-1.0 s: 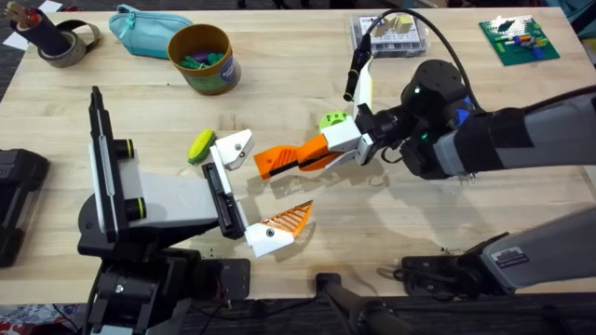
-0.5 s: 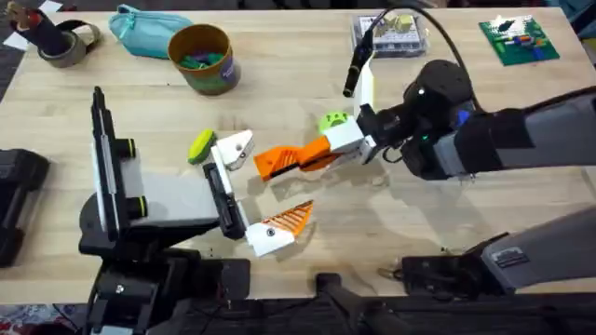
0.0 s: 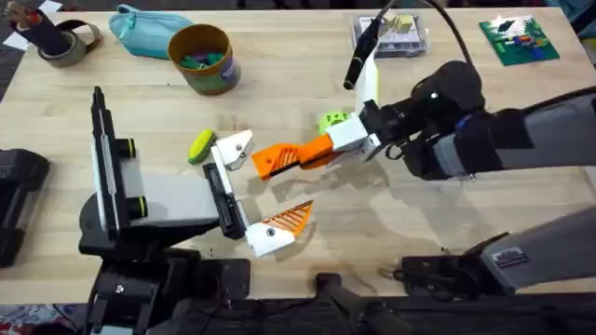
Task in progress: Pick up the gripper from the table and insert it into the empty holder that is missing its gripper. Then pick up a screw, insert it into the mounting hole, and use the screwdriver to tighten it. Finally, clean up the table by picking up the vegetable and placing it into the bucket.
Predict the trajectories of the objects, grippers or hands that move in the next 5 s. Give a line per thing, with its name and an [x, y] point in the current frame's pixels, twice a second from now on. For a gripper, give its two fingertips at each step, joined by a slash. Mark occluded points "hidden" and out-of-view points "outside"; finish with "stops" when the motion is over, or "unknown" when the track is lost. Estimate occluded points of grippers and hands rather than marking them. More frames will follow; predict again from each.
orange gripper finger: [277, 159] [277, 159] [277, 159] [277, 159] [276, 163] [274, 168] [273, 167] [270, 165] [268, 163] stops
right gripper: [296, 155]/[300, 165] [296, 155]/[300, 165] [296, 155]/[300, 165] [297, 156]/[300, 165] [295, 160]/[298, 169] [292, 164]/[296, 174] [290, 163]/[295, 172] [288, 161]/[292, 171] [286, 159]/[290, 170] [285, 159]/[289, 169] [282, 158]/[285, 168]

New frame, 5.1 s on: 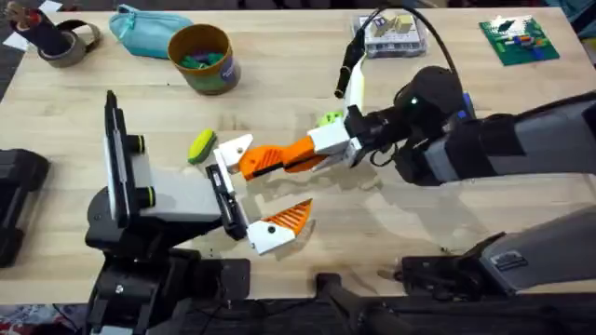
orange gripper finger: [264, 160] [260, 157] [257, 155] [255, 153] stops
left gripper: [252, 140]/[312, 198] [251, 139]/[311, 196] [253, 138]/[311, 194] [265, 141]/[311, 194] [277, 144]/[310, 193] [283, 146]/[310, 193] stops
right gripper: [281, 157]/[284, 167] [278, 154]/[280, 165] [274, 151]/[277, 162] [270, 149]/[273, 159] [266, 146]/[269, 157] [265, 141]/[269, 155] [266, 135]/[272, 155] [268, 129]/[275, 155] [299, 101]/[309, 127] [351, 102]/[363, 116] [385, 129]/[390, 133]

